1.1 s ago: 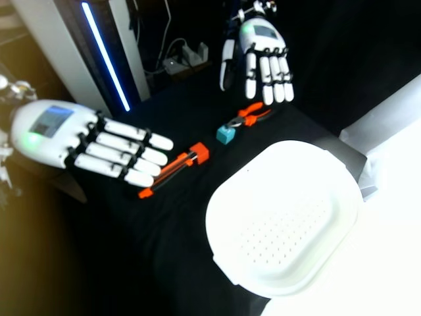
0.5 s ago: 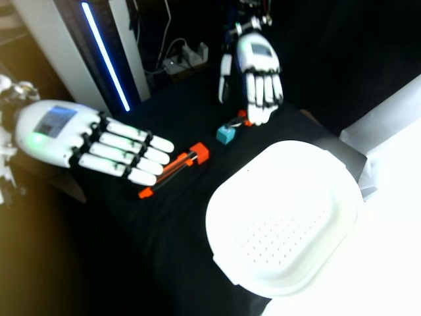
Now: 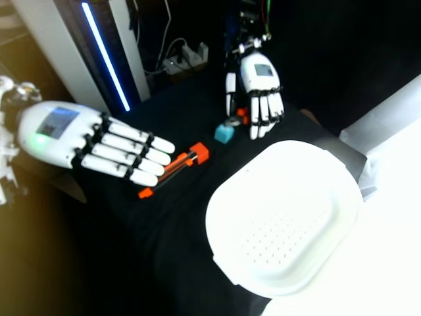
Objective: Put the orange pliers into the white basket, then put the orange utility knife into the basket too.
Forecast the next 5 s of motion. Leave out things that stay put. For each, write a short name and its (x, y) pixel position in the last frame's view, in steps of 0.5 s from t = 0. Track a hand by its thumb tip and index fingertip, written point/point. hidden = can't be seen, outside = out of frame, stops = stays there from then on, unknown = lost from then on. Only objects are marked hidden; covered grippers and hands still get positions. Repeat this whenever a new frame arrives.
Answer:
orange pliers: (247, 116) (247, 96) (272, 94) (287, 145) (284, 180) (280, 186) stops
orange and black utility knife: (167, 174) (167, 174) (167, 174) (167, 174) (167, 174) (167, 174) (167, 174) (163, 151) (159, 122) (213, 159) (248, 203)
left robot hand: (126, 152)/(173, 149) (127, 153)/(174, 151) (131, 151)/(177, 147) (134, 152)/(180, 148) (137, 153)/(182, 149) (143, 158)/(187, 157) (157, 167)/(196, 174) (156, 146)/(201, 141) (153, 118)/(205, 94) (208, 154)/(248, 146) (239, 168)/(286, 159)
right robot hand: (230, 115)/(253, 138) (228, 109)/(245, 114) (252, 116)/(273, 115) (259, 157)/(289, 173) (250, 161)/(296, 190) (241, 127)/(298, 160) (247, 88)/(282, 107) (248, 80)/(278, 94) (249, 79)/(278, 92) (246, 83)/(271, 97) (244, 85)/(269, 99)

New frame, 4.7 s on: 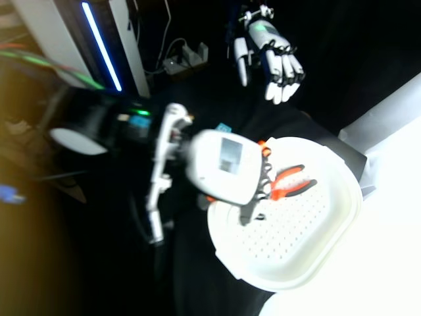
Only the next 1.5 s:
orange and black utility knife: (234, 173) (257, 223) (264, 234) (264, 234)
left robot hand: (230, 168)/(264, 167) (246, 168)/(301, 154) (197, 109)/(289, 87) (82, 105)/(166, 86)
right robot hand: (245, 85)/(268, 99) (243, 84)/(269, 99) (244, 78)/(280, 86) (250, 65)/(305, 55)

